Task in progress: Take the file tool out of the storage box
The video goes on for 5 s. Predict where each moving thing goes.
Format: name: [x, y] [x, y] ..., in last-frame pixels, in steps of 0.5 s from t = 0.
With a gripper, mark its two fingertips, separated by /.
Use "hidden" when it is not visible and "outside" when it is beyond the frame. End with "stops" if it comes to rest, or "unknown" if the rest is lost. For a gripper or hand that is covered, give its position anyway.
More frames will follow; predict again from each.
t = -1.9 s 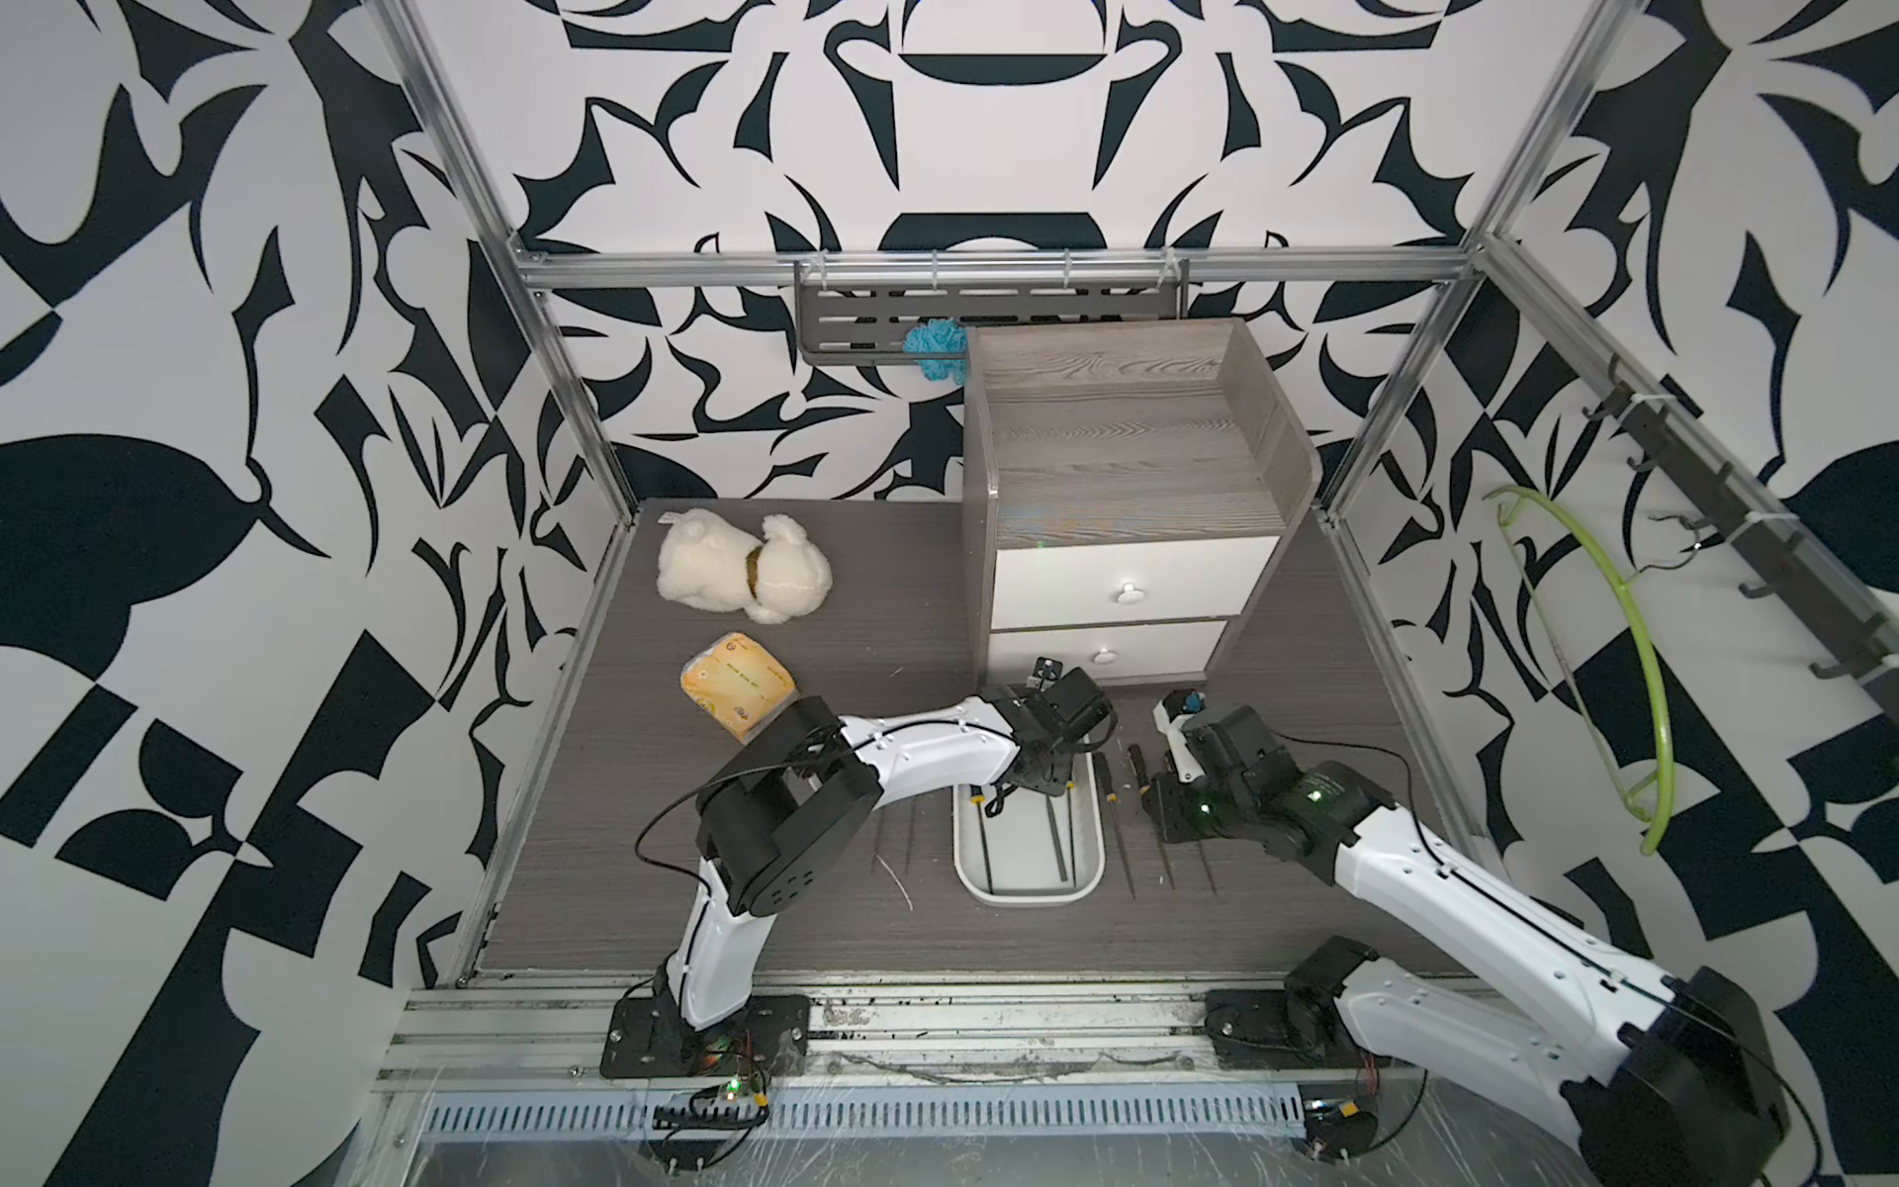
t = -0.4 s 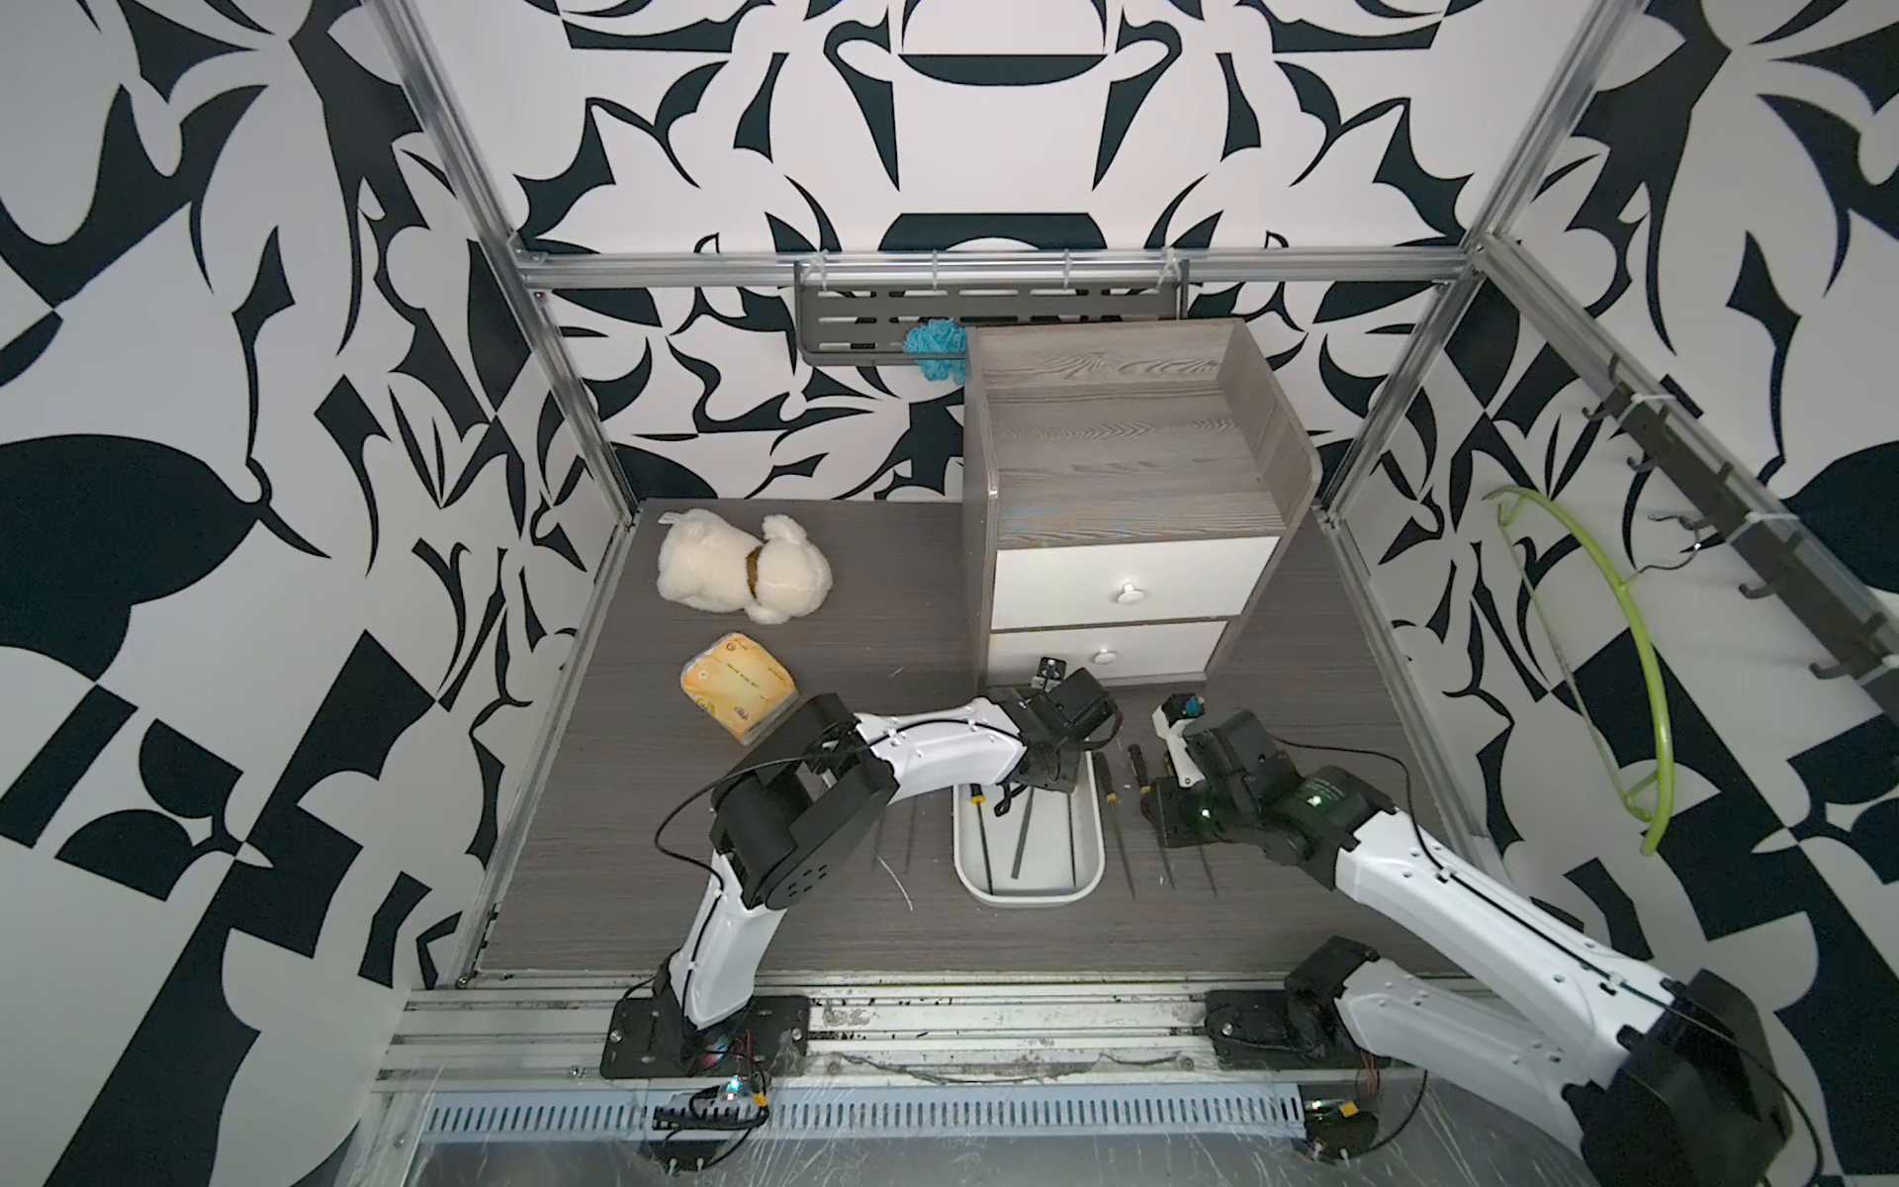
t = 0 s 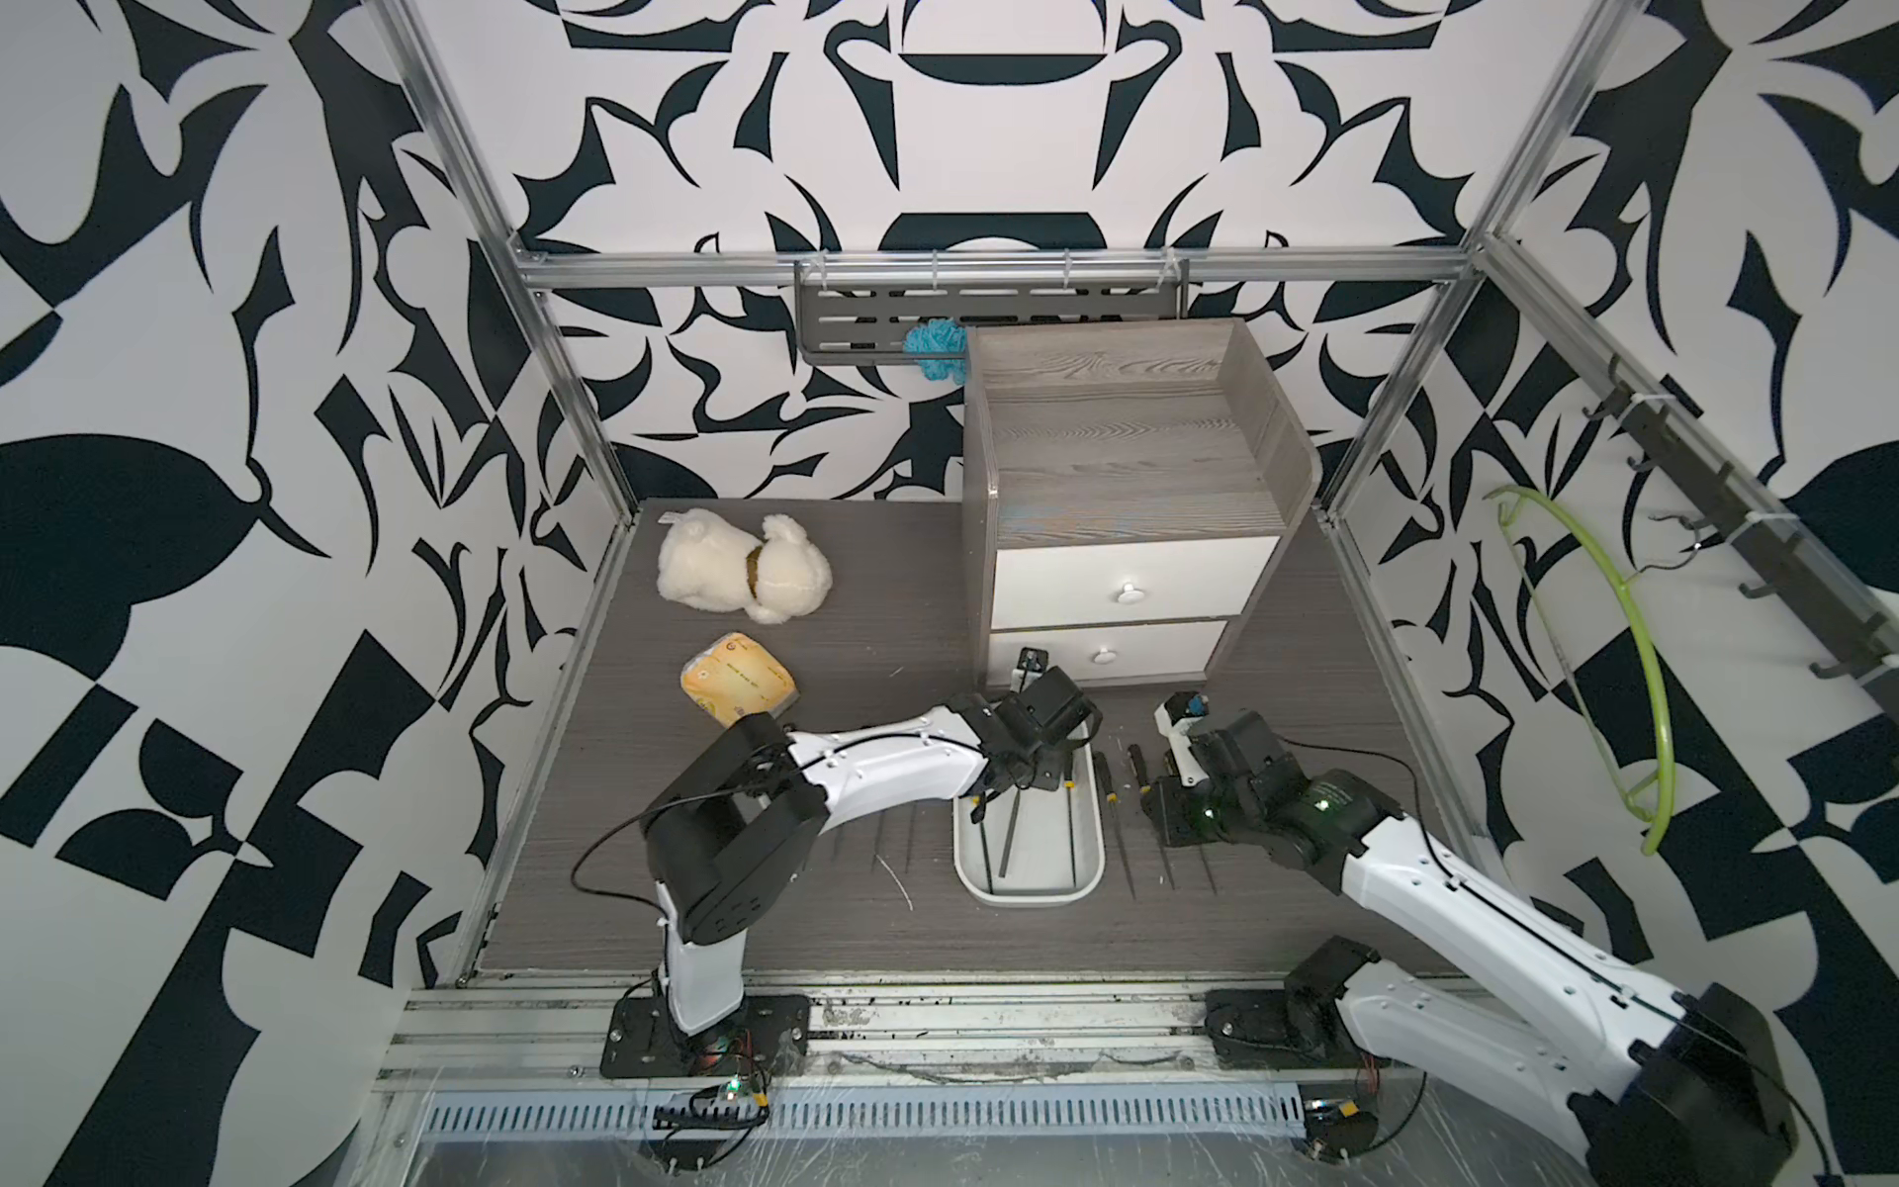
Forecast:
file with dark handle: [1015, 801] [997, 748] [961, 757] [967, 757] [1080, 739] hidden hidden [1243, 825] stops
left gripper: [1009, 780]/[1027, 783] [994, 721]/[1009, 724] [964, 715]/[976, 721] [961, 715]/[973, 721] [958, 712]/[994, 709] [967, 727]/[1003, 724] [970, 728]/[1006, 725] [973, 730]/[1012, 727] [988, 733]/[1027, 733] [1032, 754]/[1065, 751] [1047, 783]/[1077, 783]
right gripper: [1151, 819]/[1142, 789] [1136, 813]/[1125, 786] [994, 861]/[982, 840] [964, 819]/[953, 804] [1086, 798]/[1074, 786] [1211, 844]/[1228, 838] [1220, 855]/[1237, 849] [1234, 861]/[1252, 855] [1228, 864]/[1261, 858] [1211, 801]/[1220, 775] [1175, 798]/[1169, 766]

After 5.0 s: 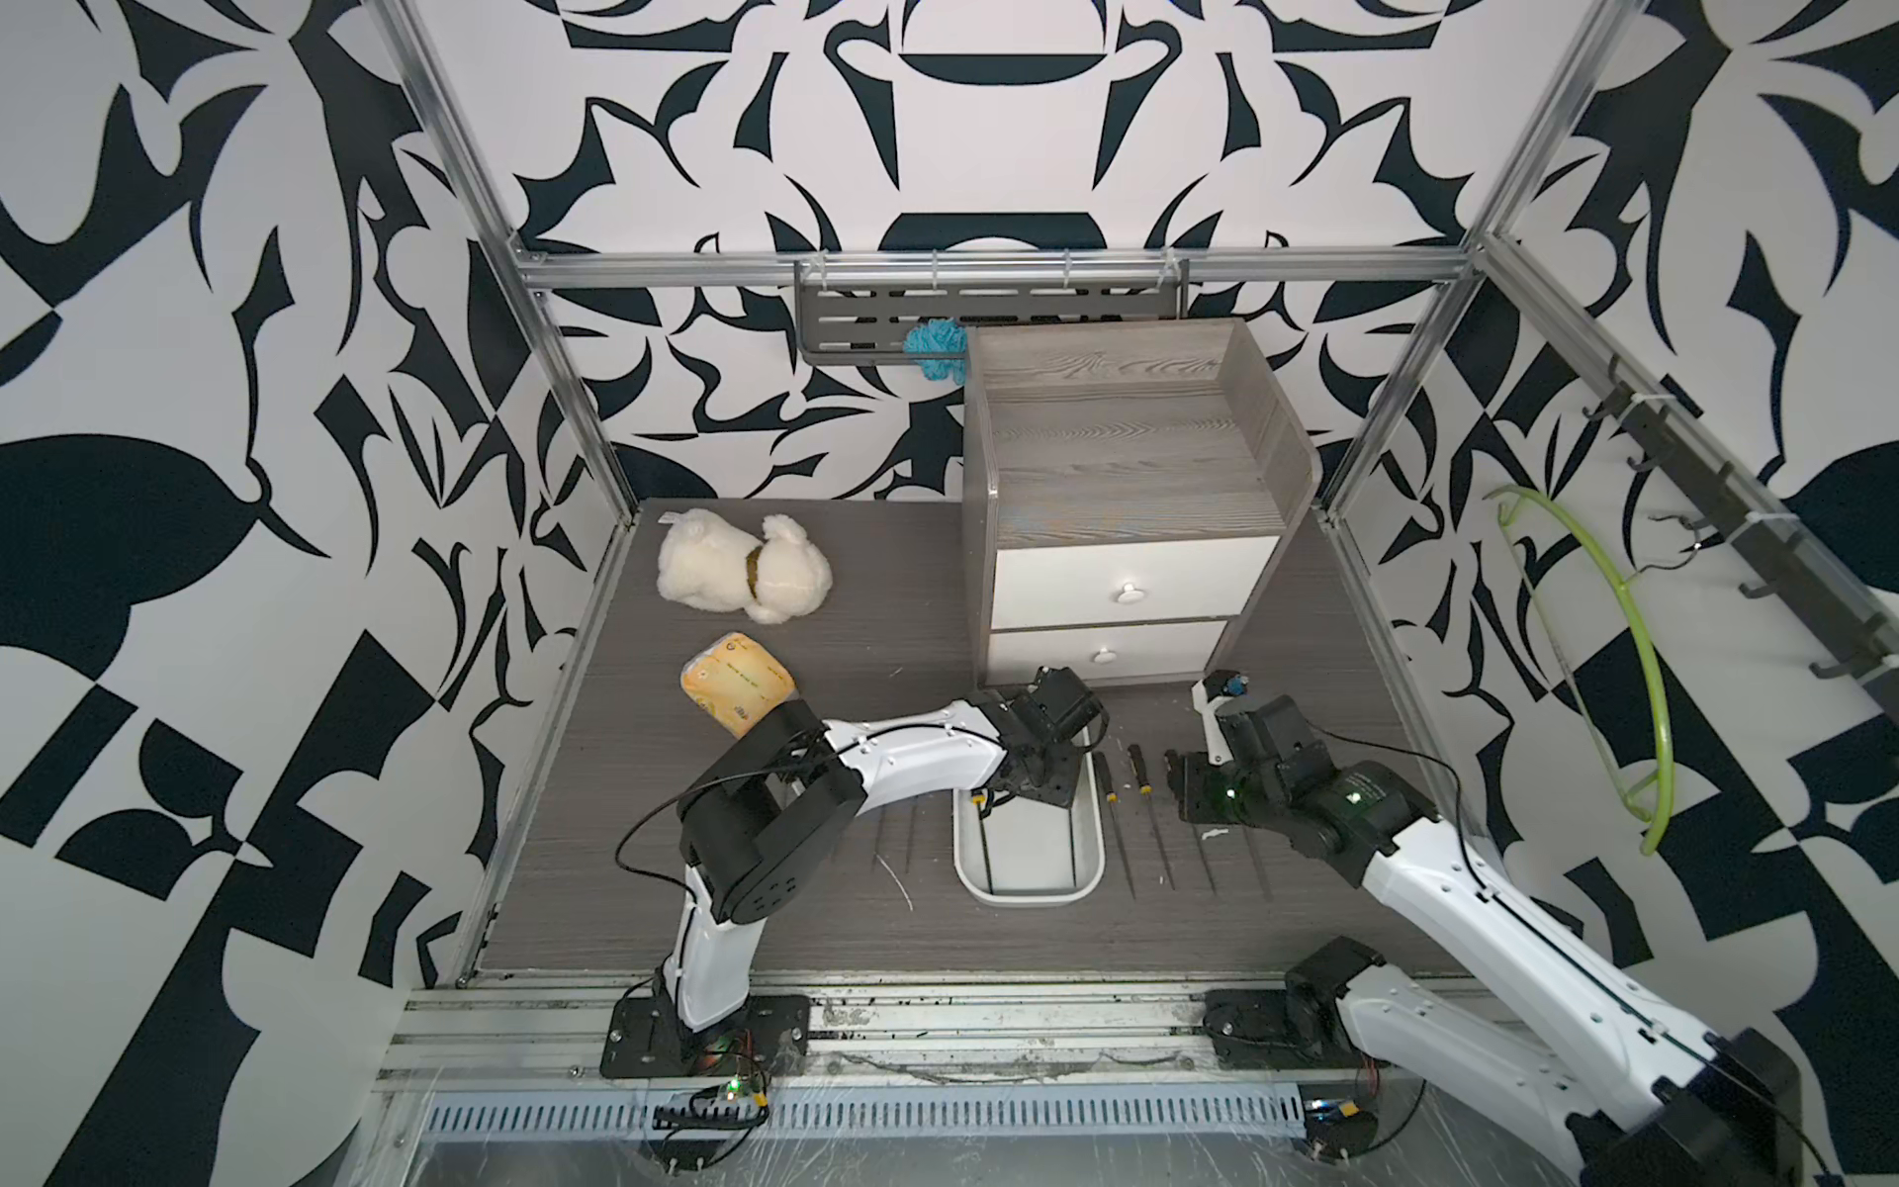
file with black and yellow handle: [1071, 810] [1071, 810] [1070, 810] [1063, 806] [1052, 801] [1028, 801] [1019, 763] [987, 736] [974, 730] [976, 732] [1023, 724]
left gripper: [1047, 783]/[1077, 783] [1050, 786]/[1077, 786] [1051, 786]/[1076, 786] [1052, 783]/[1069, 783] [1041, 780]/[1059, 781] [1024, 780]/[1042, 783] [1016, 745]/[1034, 748] [984, 714]/[999, 717] [971, 704]/[986, 707] [975, 706]/[990, 709] [975, 712]/[1001, 712]
right gripper: [1175, 798]/[1169, 766] [1125, 810]/[1116, 783] [1115, 808]/[1109, 778] [1113, 810]/[1107, 780] [1112, 810]/[1106, 780] [1110, 810]/[1104, 780] [1103, 798]/[1094, 766] [1052, 818]/[1038, 792] [988, 827]/[975, 803] [973, 812]/[961, 793] [1020, 797]/[1008, 784]

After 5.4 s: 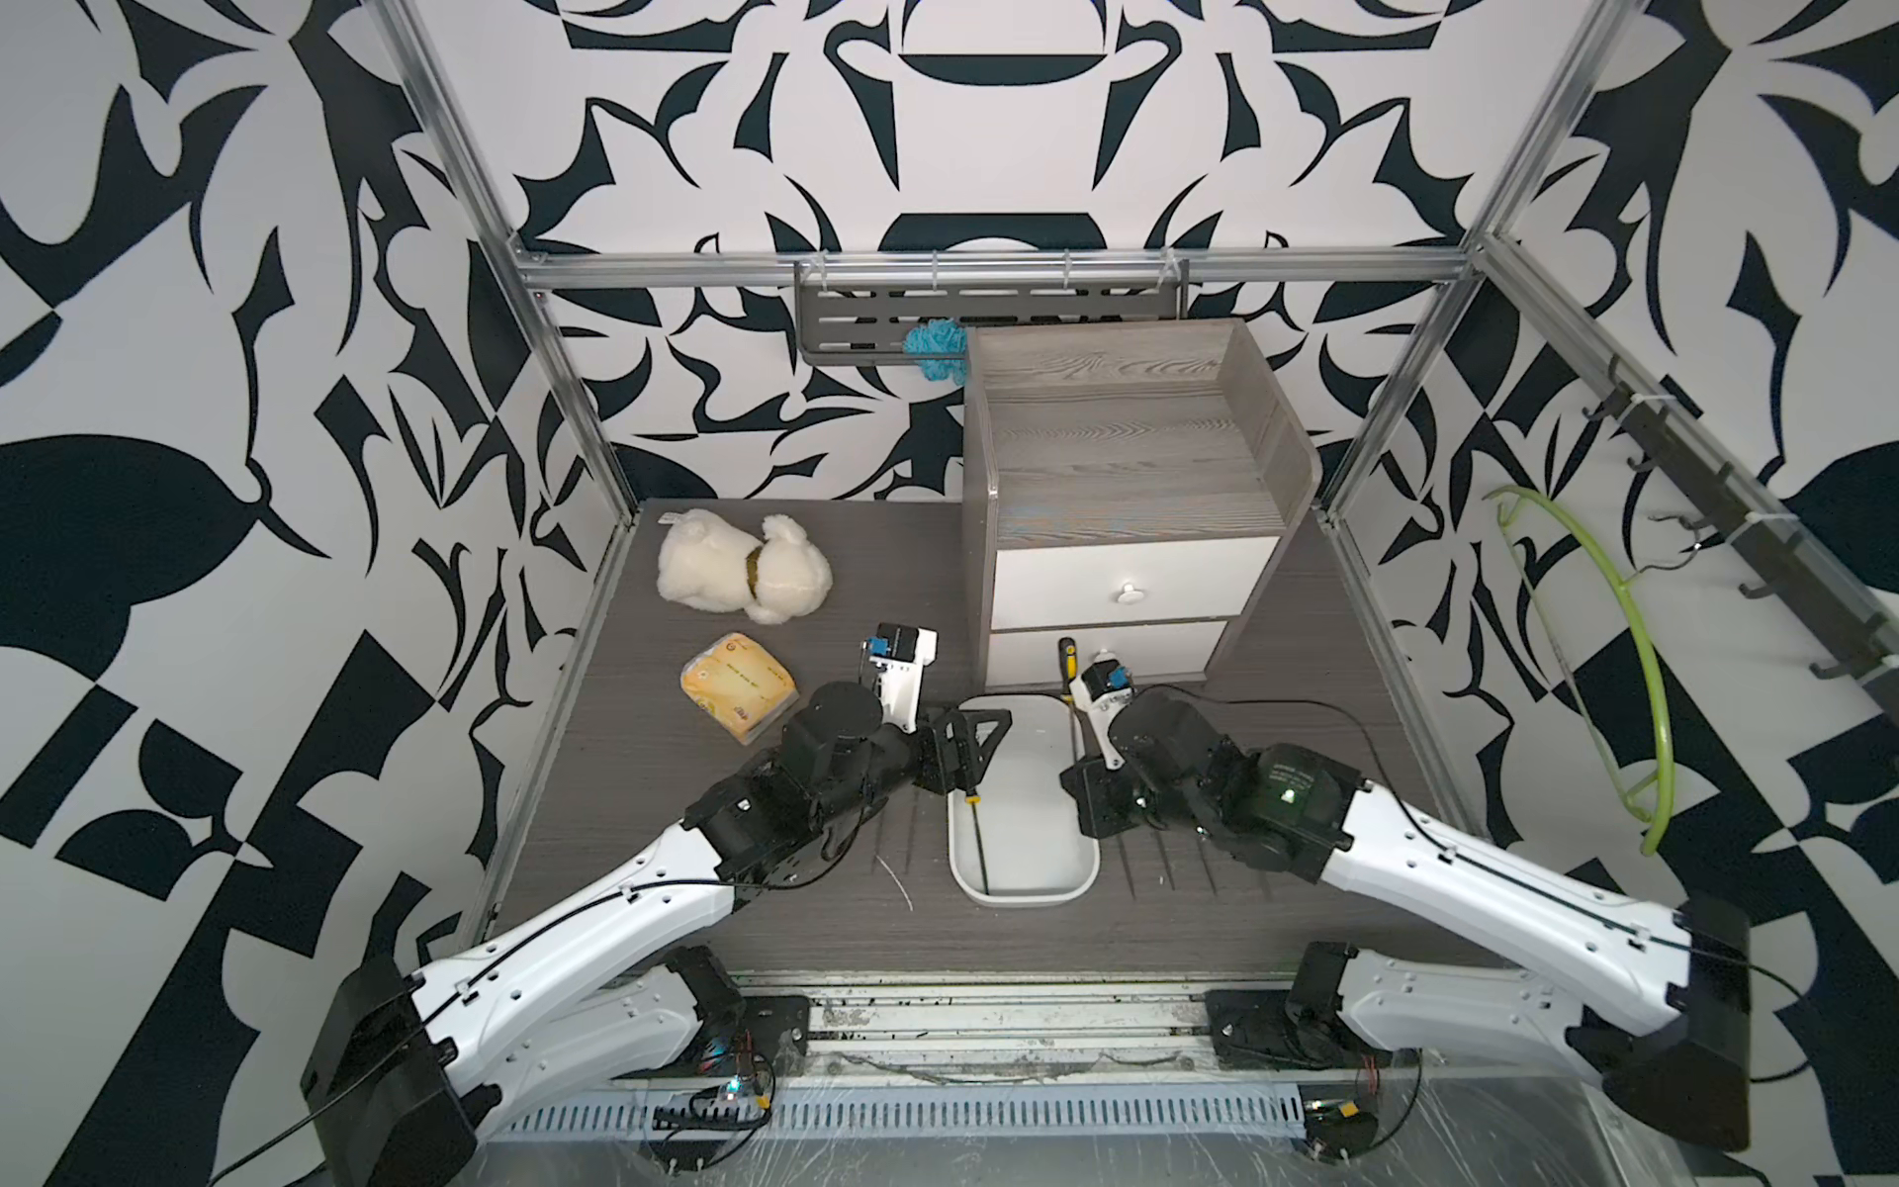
file with black and yellow handle: [1074, 715] hidden hidden [1271, 814] stops
right gripper: [1074, 789]/[1062, 777] [1227, 836]/[1245, 830] [1272, 853]/[1288, 847] [1288, 863]/[1303, 857] [1286, 862]/[1303, 855] [1275, 866]/[1300, 857] [1258, 864]/[1288, 855] [1246, 875]/[1276, 867] [1216, 819]/[1255, 819] [1189, 809]/[1221, 802] [1184, 795]/[1221, 794]

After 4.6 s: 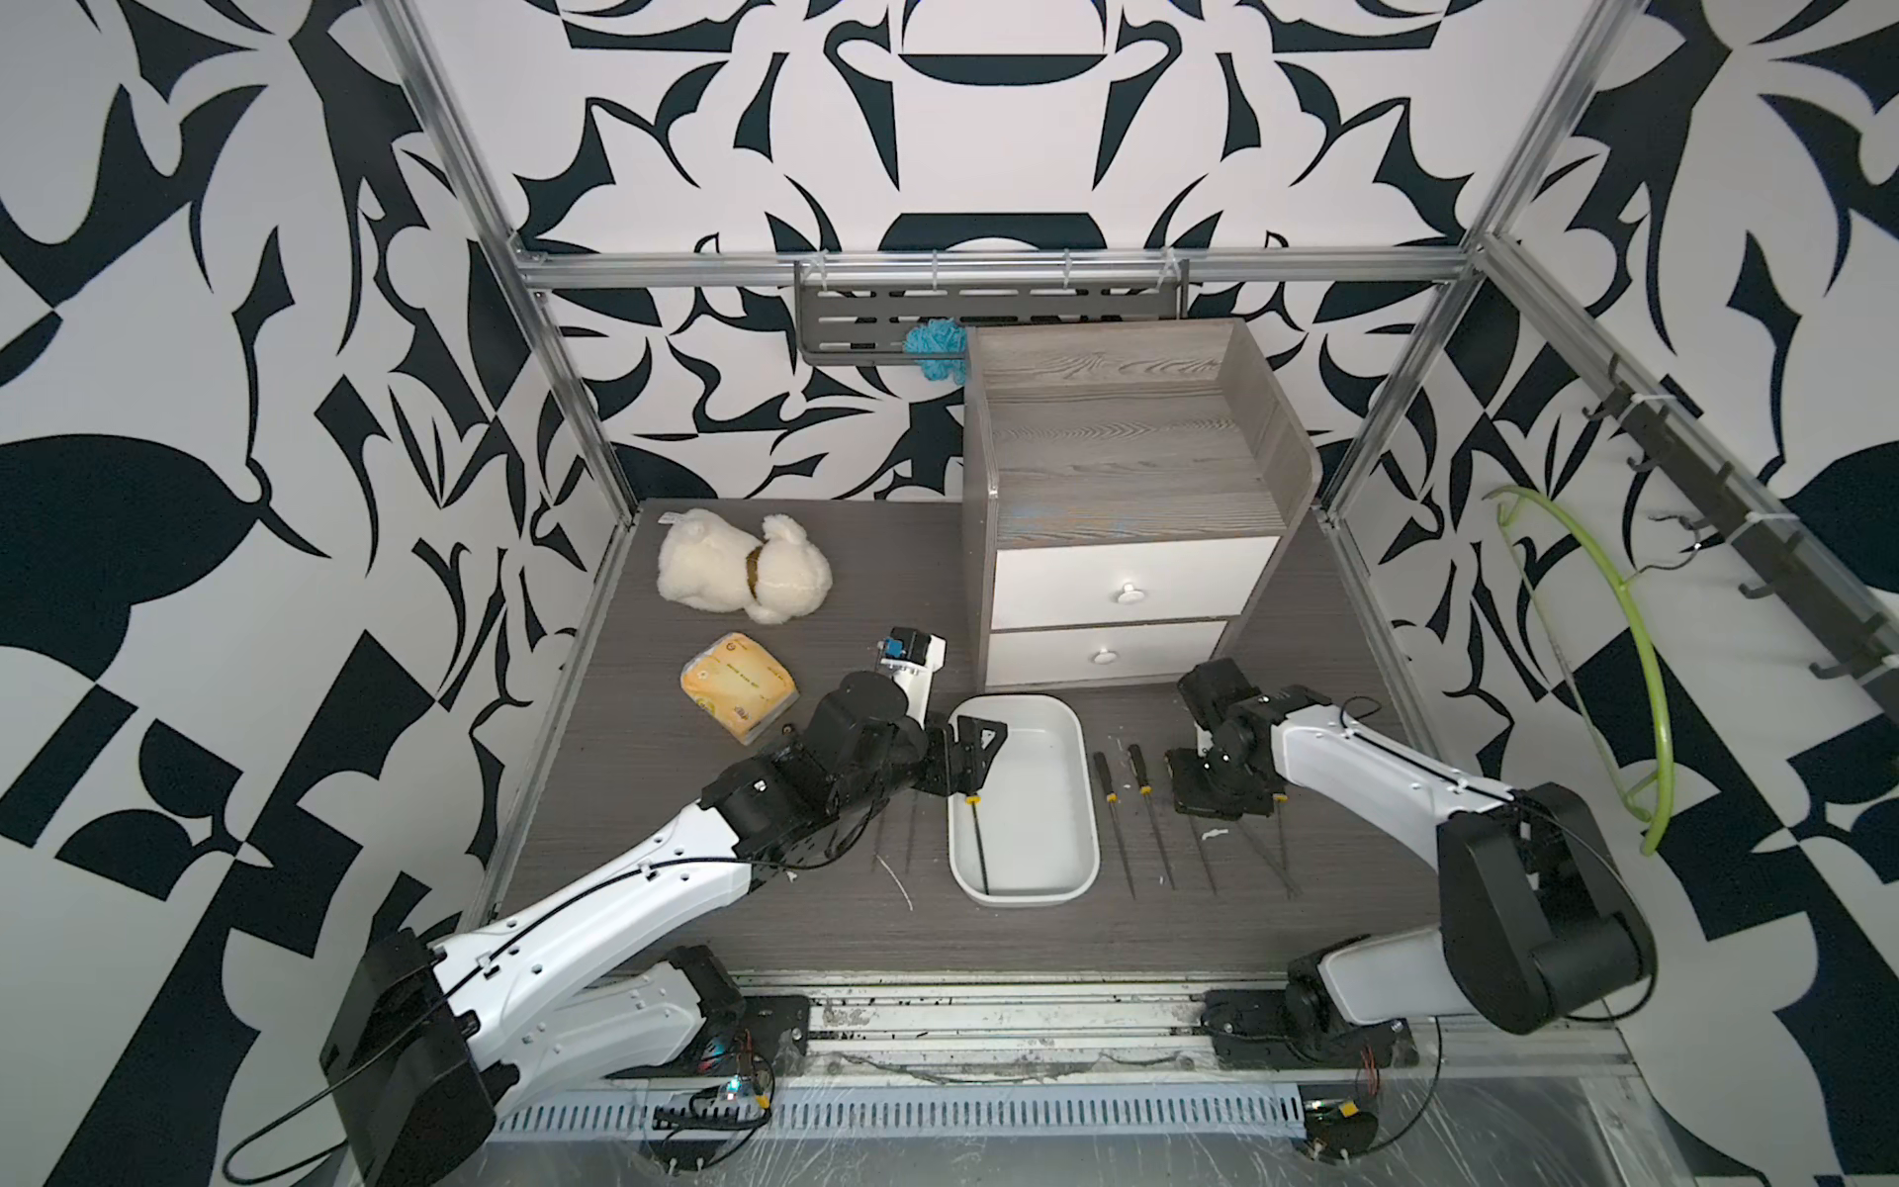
file with yellow-striped handle: [976, 822] [976, 822] [976, 822] [976, 822] [976, 822] [976, 822] [991, 822] [1012, 822] [1008, 804] [979, 760] [958, 743]
left gripper: [970, 730]/[1006, 727] [982, 733]/[1018, 733] [985, 739]/[1020, 737] [970, 750]/[1004, 750] [935, 772]/[964, 771] [921, 782]/[951, 779] [928, 789]/[958, 785] [932, 792]/[961, 786] stops
right gripper: [1184, 807]/[1214, 798] [1184, 792]/[1223, 792] [1183, 776]/[1215, 768] [1135, 781]/[1142, 758] [1031, 802]/[1020, 776] [986, 790]/[971, 766] [985, 791]/[983, 775] [994, 789]/[1009, 783] [988, 767]/[1003, 761] [967, 721]/[978, 711] [963, 718]/[967, 704]

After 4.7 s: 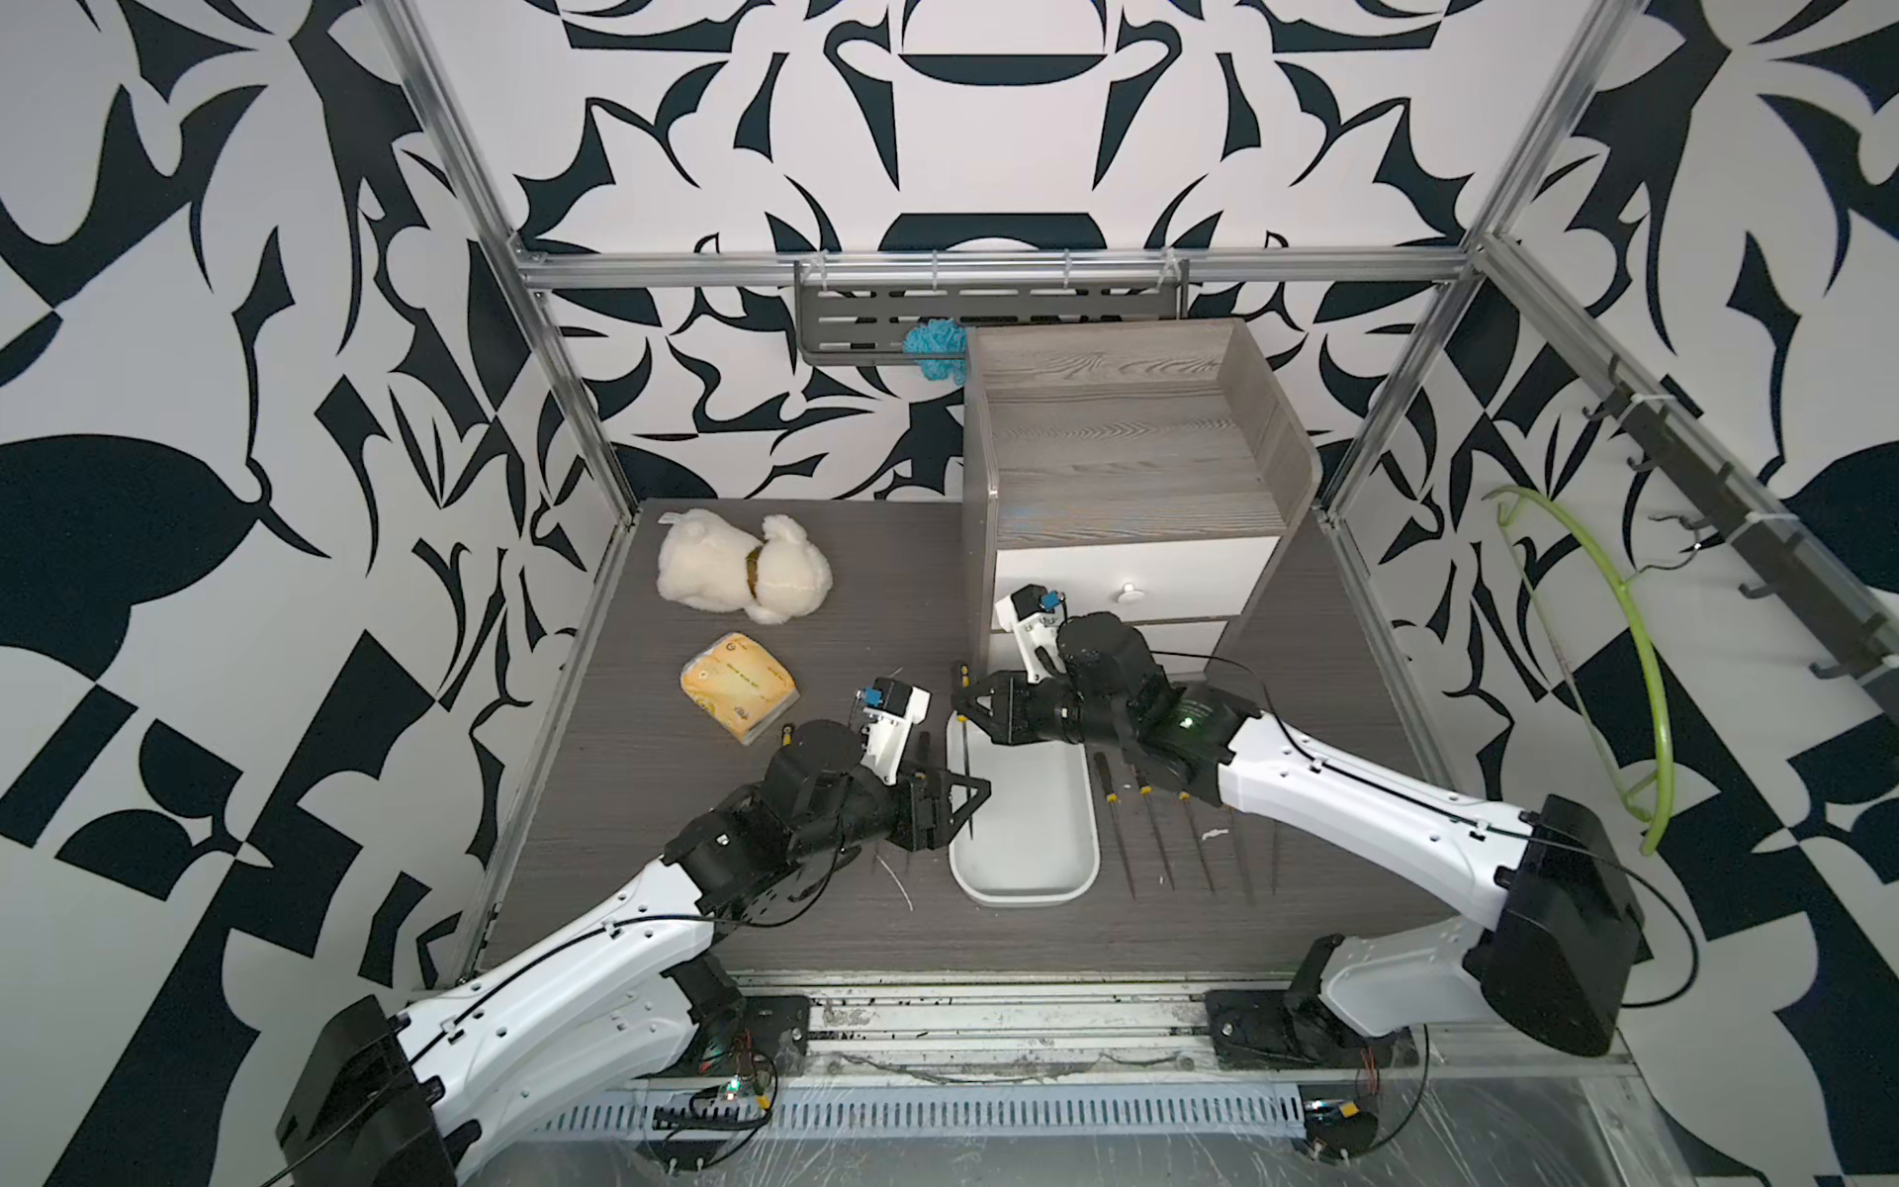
file with yellow-striped handle: [967, 748] [951, 740] [935, 732] [839, 806] hidden [751, 810] stops
left gripper: [955, 789]/[991, 786] [938, 787]/[964, 786] [920, 784]/[937, 786] [829, 845]/[844, 850] [767, 842]/[784, 845] [749, 831]/[767, 834] [739, 825]/[765, 828] [745, 786]/[777, 791] [730, 721]/[771, 724] [724, 704]/[770, 706] [721, 694]/[769, 694]
right gripper: [958, 712]/[967, 700] [967, 722]/[966, 706] [975, 731]/[965, 711] [1031, 785]/[1017, 764] [1059, 810]/[1044, 789] [1062, 815]/[1047, 794] [1062, 819]/[1047, 798] [1080, 804]/[1065, 779] [1086, 757]/[1074, 724] [1155, 734]/[1174, 720] [1196, 721]/[1234, 718]

